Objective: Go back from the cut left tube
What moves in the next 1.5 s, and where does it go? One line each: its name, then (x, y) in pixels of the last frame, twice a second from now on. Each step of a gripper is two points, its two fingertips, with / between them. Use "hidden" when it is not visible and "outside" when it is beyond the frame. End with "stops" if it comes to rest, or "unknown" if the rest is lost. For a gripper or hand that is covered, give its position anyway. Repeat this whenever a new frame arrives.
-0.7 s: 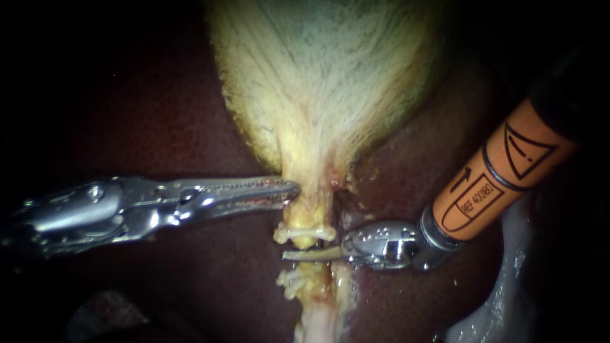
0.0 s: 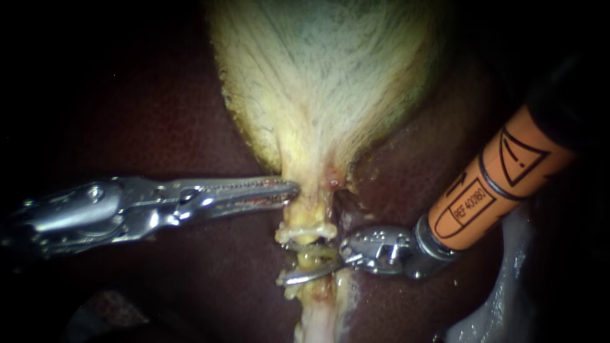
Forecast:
right gripper: (292, 248)/(284, 283) (303, 258)/(309, 302) (376, 210)/(390, 255) (400, 191)/(414, 239)

